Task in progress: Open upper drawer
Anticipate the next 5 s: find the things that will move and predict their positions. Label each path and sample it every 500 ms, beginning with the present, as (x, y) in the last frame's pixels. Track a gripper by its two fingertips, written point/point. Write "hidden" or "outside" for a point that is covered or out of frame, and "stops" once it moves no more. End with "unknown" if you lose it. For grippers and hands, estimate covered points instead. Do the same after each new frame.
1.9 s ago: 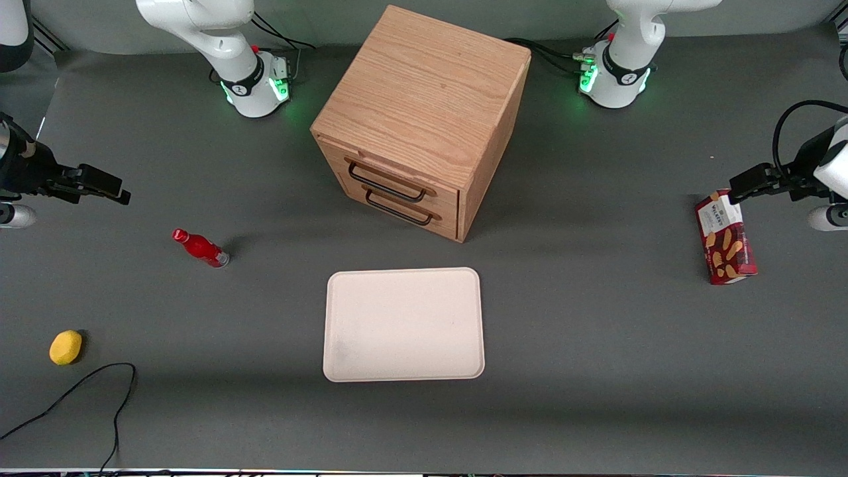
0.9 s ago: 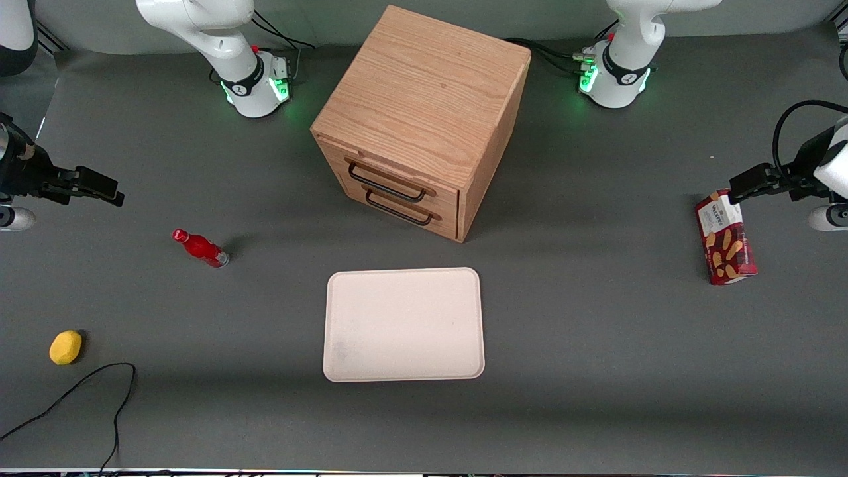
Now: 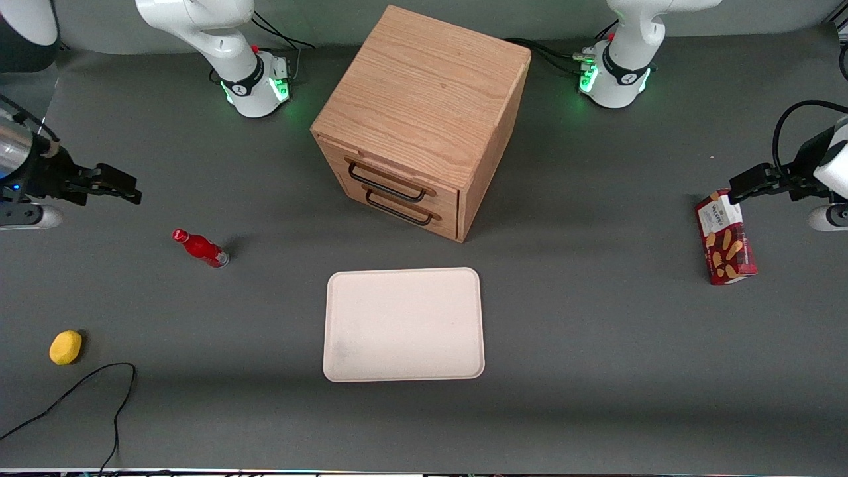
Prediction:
gripper: (89, 201)/(140, 199) (173, 203)/(221, 191) (241, 208)/(284, 190) (297, 195)/(337, 171) (343, 202)/(373, 170) (352, 207)/(378, 172) stops

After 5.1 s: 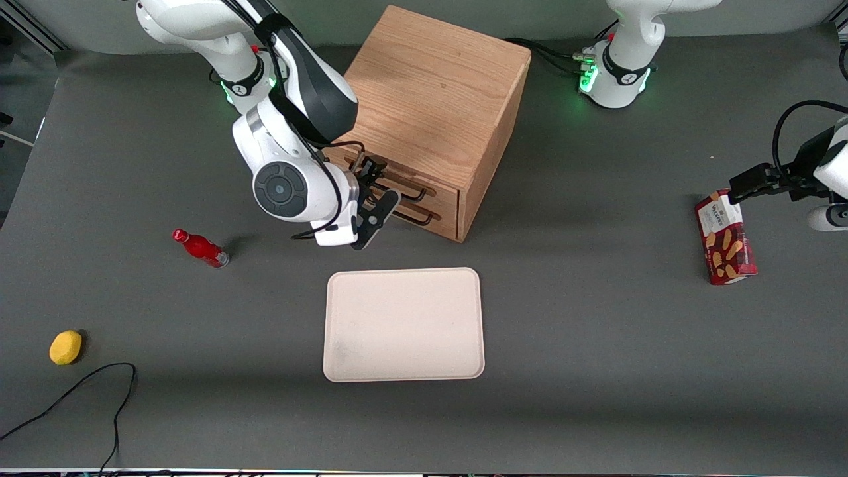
upper wooden drawer with black handle: (413, 127) (413, 127) (408, 137) (402, 150) (393, 167) (385, 184) (380, 194) (378, 198) (377, 200) (374, 207) (371, 213)
gripper: (355, 208)/(379, 175) (357, 211)/(381, 179) (360, 221)/(384, 189) (348, 242)/(372, 211) (337, 261)/(364, 231) (329, 276)/(355, 246) (315, 287)/(342, 256) (316, 292)/(343, 261) (319, 293)/(346, 263) (316, 302)/(343, 271) (306, 309)/(333, 279)

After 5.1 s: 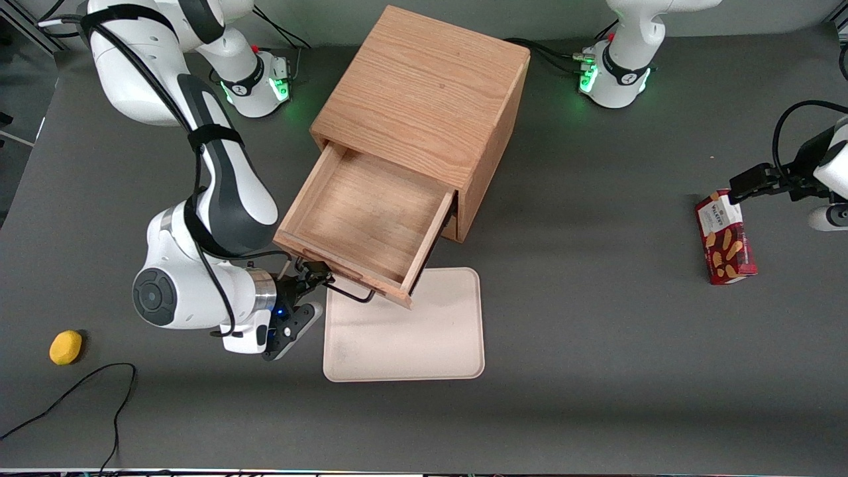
upper wooden drawer with black handle: (370, 215) (365, 222) (363, 227) stops
gripper: (303, 310)/(331, 280) (295, 323)/(324, 293) (293, 332)/(323, 301) (291, 333)/(321, 303) (289, 335)/(320, 305) (290, 336)/(320, 306) (289, 336)/(319, 305) (284, 335)/(315, 305) (243, 356)/(278, 327) (221, 347)/(258, 318) (153, 293)/(196, 266)

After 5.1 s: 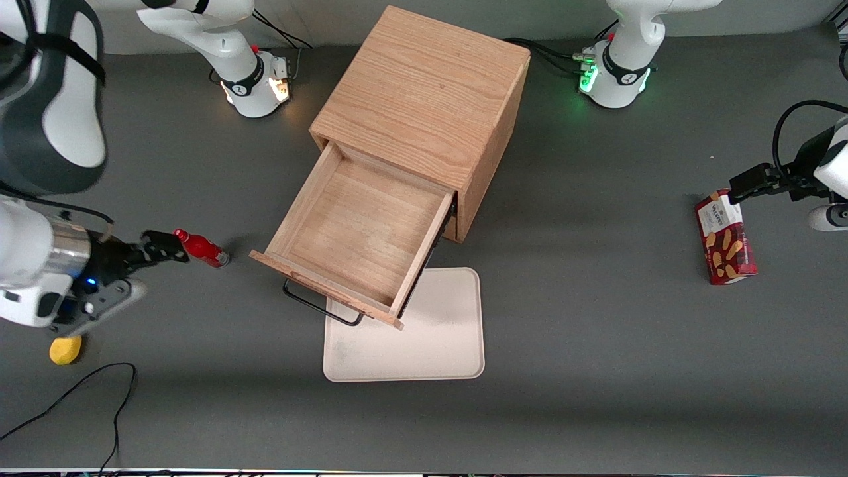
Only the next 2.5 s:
gripper: (143, 285)/(186, 259) (79, 224)/(124, 208) (82, 202)/(127, 201) (85, 217)/(131, 217) (65, 210)/(110, 209) (66, 211)/(113, 208)

